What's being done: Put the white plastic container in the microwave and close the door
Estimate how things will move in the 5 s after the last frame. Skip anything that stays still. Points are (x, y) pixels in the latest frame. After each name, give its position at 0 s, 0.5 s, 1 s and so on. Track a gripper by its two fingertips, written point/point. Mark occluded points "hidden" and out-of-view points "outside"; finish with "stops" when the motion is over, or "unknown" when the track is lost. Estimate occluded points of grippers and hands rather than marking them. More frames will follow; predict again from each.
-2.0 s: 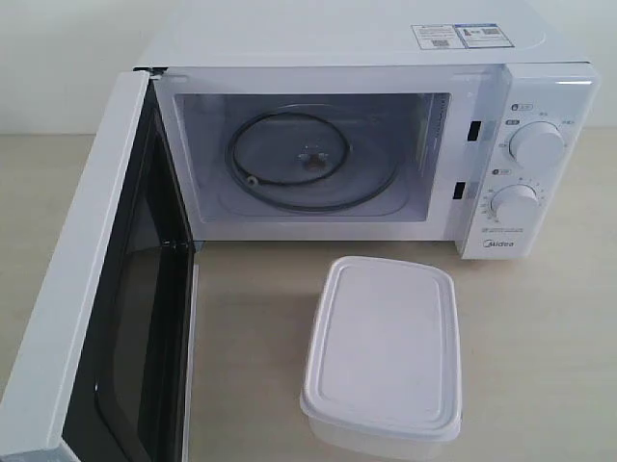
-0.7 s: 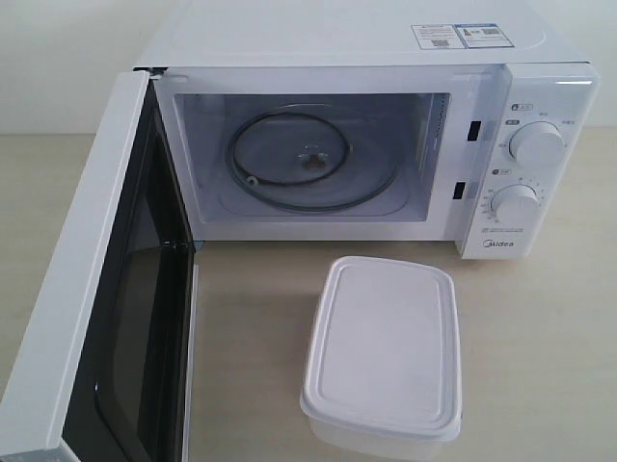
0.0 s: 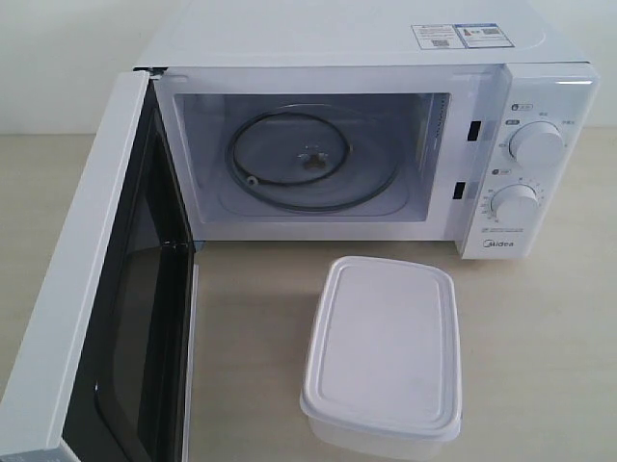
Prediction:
white plastic container: (383, 356) (383, 356) (383, 356) (383, 356) (383, 356) (383, 356) (383, 356) (383, 356) (383, 356) (383, 356) (317, 354)
robot's right gripper: outside outside outside outside outside outside (561, 219)/(561, 219) (502, 300)/(503, 300) (483, 340)/(483, 339) (472, 328)/(472, 328) (400, 353)/(401, 353)

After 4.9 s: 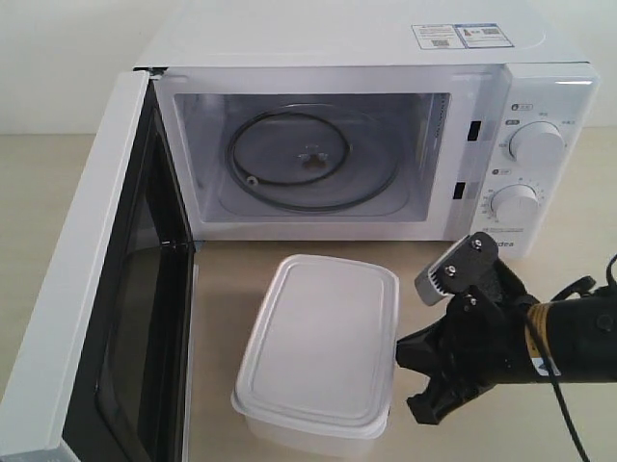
white plastic container: (317, 354) (317, 354) (317, 354) (317, 354) (317, 354) (317, 355) (316, 355) (316, 345) (317, 296) (318, 247) (330, 206)
robot's right gripper: (395, 354)/(395, 354) (409, 339)/(409, 339) (447, 323)/(447, 323) (404, 344)/(404, 344) (385, 352)/(397, 374) (391, 348)/(407, 373) (372, 342)/(388, 367) (375, 354)/(383, 366) (369, 349)/(373, 355) (350, 280)/(354, 286) (370, 240)/(373, 248)

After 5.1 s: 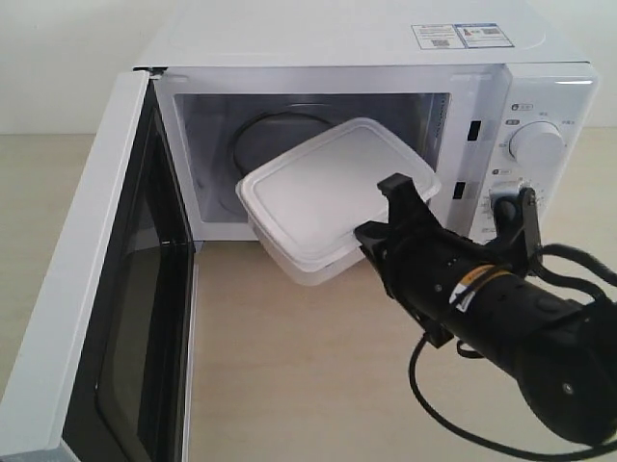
white plastic container: (335, 200) (323, 159) (317, 157) (322, 145) (325, 155) (333, 157) stops
robot's right gripper: (361, 230)/(364, 238) (339, 175)/(342, 184) (327, 176)/(329, 184) (330, 155)/(332, 163) (334, 170)/(337, 178) (330, 148)/(342, 182) (312, 146)/(332, 181) (329, 217)/(329, 217) (304, 186)/(304, 186) (320, 189)/(320, 189) (542, 270)/(542, 270)

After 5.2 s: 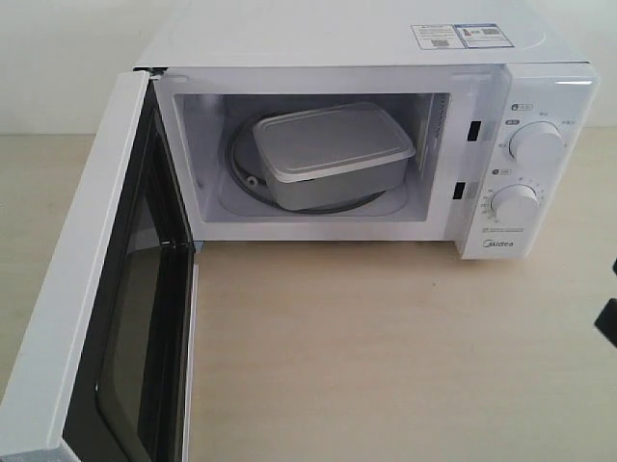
white microwave door: (114, 294) (114, 294) (114, 294) (114, 294) (114, 294) (114, 294) (114, 294) (129, 294) (215, 288) (307, 248) (334, 216)
robot's left gripper: outside outside outside outside outside outside outside (30, 285)/(33, 286) (186, 264)/(189, 266) (289, 189)/(293, 191) (292, 169)/(295, 171)

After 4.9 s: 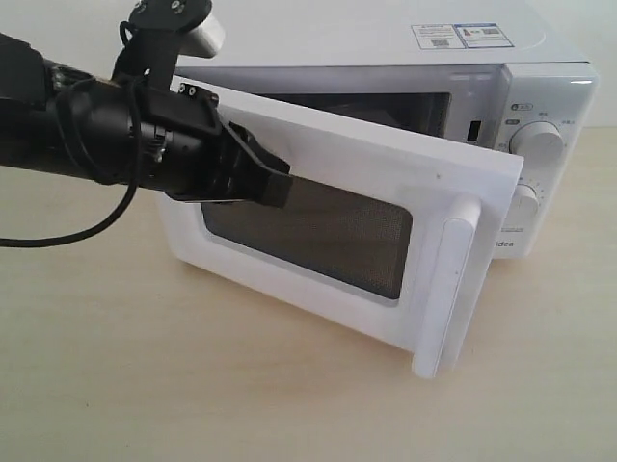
white microwave door: (333, 219) (332, 195) (329, 174) (329, 176) (327, 174) (327, 174) (326, 173) (322, 168) stops
robot's left gripper: (293, 173)/(297, 174) (308, 141)/(312, 142) (310, 138)/(314, 139) (307, 129)/(311, 131) (286, 153)/(289, 154) (145, 176)/(150, 178) outside outside outside outside outside
robot's right gripper: outside outside outside (466, 193)/(466, 193) (412, 129)/(412, 129) (453, 111)/(453, 111) (416, 119)/(416, 119) (425, 112)/(426, 112) (418, 103)/(418, 103) (424, 191)/(425, 190) (496, 169)/(497, 169)

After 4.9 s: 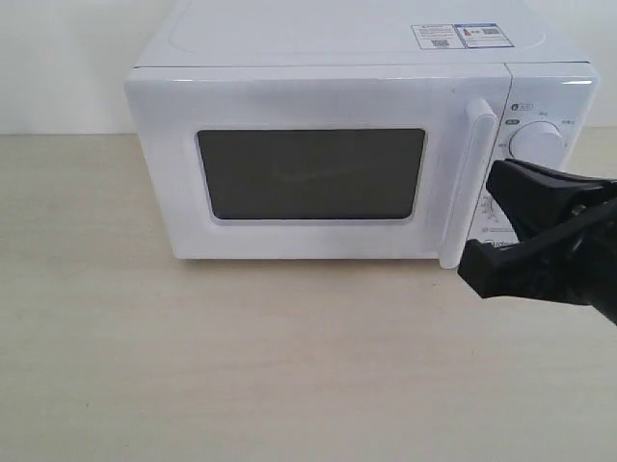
robot's right gripper: (496, 169)/(497, 169) (572, 130)/(572, 130) outside outside outside outside outside outside stops

